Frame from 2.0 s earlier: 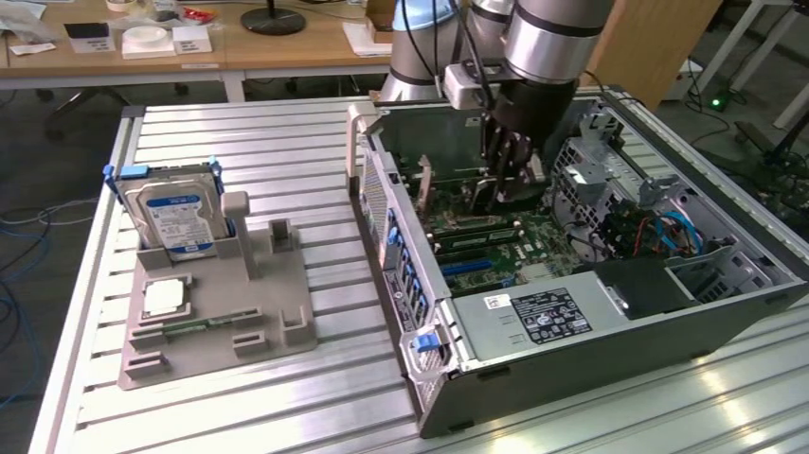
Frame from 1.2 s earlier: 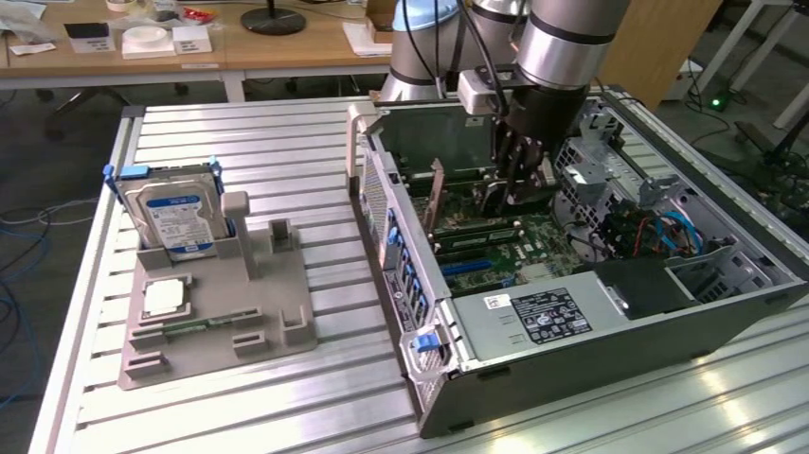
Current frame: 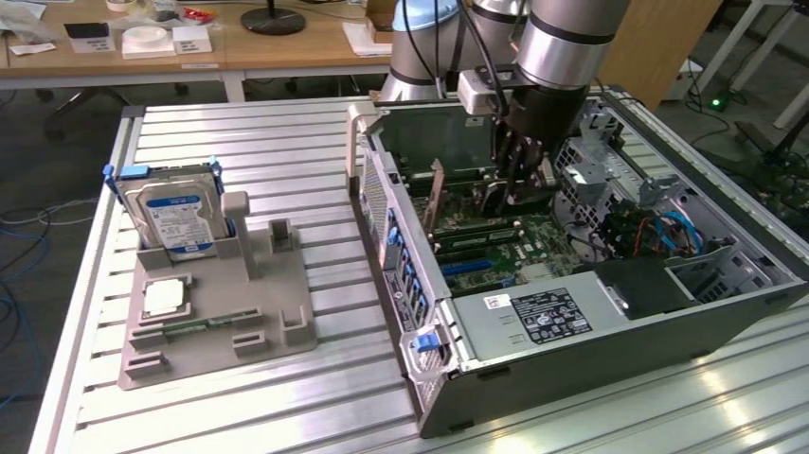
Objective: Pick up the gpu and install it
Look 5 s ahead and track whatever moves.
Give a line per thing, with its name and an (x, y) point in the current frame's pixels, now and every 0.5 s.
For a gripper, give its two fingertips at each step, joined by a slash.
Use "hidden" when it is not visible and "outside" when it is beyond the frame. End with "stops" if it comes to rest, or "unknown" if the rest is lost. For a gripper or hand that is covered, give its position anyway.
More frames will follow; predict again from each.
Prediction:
graphics card with metal bracket: (503, 195) (503, 198) (502, 202) (501, 205) (501, 206) (501, 208) (500, 210) (497, 213) (496, 215) stops
gripper: (498, 201)/(504, 212) (498, 204)/(504, 215) (497, 208)/(502, 219) (496, 211)/(501, 221) (496, 211)/(501, 221) (496, 212)/(502, 223) (495, 214)/(501, 225) (493, 216)/(499, 227) (492, 218)/(497, 229) stops

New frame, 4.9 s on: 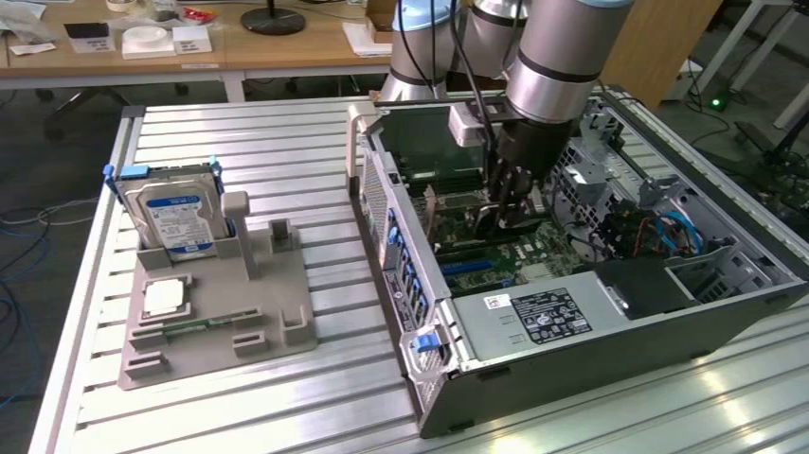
graphics card with metal bracket: (493, 218) (491, 222) (489, 225) (486, 228) (485, 230) (484, 232) (484, 233) (483, 235) (482, 236) stops
gripper: (491, 223)/(496, 234) (488, 226)/(493, 237) (486, 230)/(491, 241) (483, 234)/(488, 245) (483, 235)/(488, 246) (483, 236)/(487, 247) (482, 237)/(487, 248) (481, 239)/(486, 250) (480, 241)/(484, 252) stops

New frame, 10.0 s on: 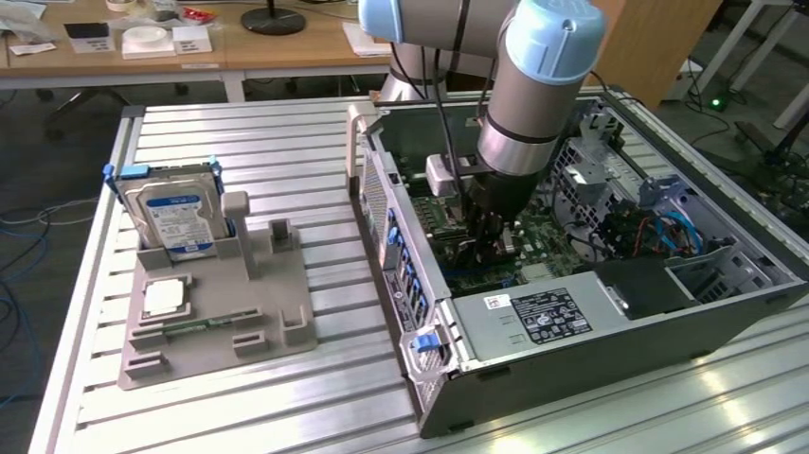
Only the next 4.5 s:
gripper: (470, 256)/(474, 266) (469, 257)/(473, 267) (468, 258)/(472, 269) (468, 258)/(472, 269) (469, 251)/(475, 266) (472, 242)/(479, 256) (476, 231)/(483, 245) (478, 227)/(484, 242) (480, 232)/(482, 237) (481, 234)/(481, 235)

